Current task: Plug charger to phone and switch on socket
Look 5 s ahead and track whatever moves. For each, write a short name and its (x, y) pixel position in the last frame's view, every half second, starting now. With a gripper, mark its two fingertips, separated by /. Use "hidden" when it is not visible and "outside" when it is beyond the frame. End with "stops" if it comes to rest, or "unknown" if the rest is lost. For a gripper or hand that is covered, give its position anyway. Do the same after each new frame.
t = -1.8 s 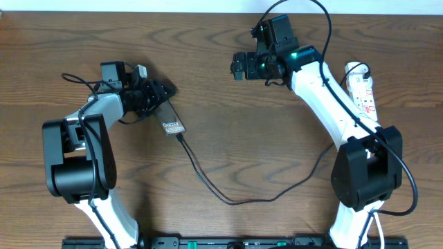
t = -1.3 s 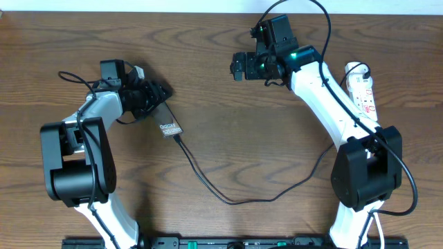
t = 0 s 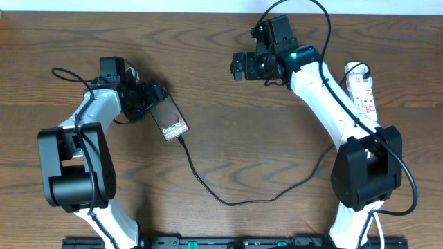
robot's left gripper: (146, 111)/(166, 96) (125, 115)/(151, 104) (111, 76)/(146, 73) stops
robot's right gripper: (232, 67)/(263, 66) (232, 67)/(262, 66) (232, 67)/(262, 66) (266, 59)/(298, 58) (397, 56)/(435, 69) (357, 94)/(387, 93) (355, 92)/(385, 90) (347, 92)/(373, 92) (347, 91)/(374, 90) (345, 87)/(371, 86) (342, 87)/(369, 89)

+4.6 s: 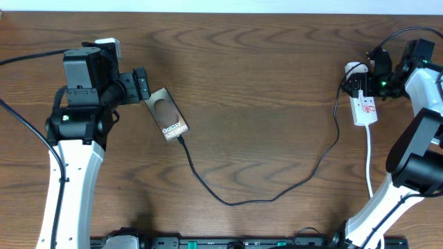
robot's right gripper: (344, 86)/(371, 86) (342, 88)/(369, 89) (341, 86)/(368, 89) (341, 86)/(367, 90) (340, 85)/(366, 90) (340, 86)/(367, 91) (352, 96)/(381, 105) (378, 66)/(412, 75) (367, 56)/(396, 66) stops

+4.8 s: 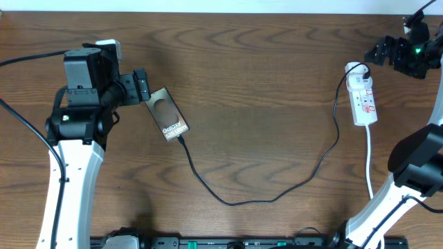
robot's left gripper: (110, 77)/(146, 74) (99, 84)/(139, 83) (109, 128)/(146, 128) (111, 143)/(146, 141) stops
robot's right gripper: (367, 56)/(396, 66) (367, 56)/(395, 66) (369, 56)/(398, 66) (370, 56)/(398, 67) (370, 56)/(398, 67) (370, 56)/(398, 67) (370, 56)/(398, 67) (357, 47)/(386, 52) (308, 78)/(344, 68) (311, 131)/(349, 123) (313, 145)/(351, 138)

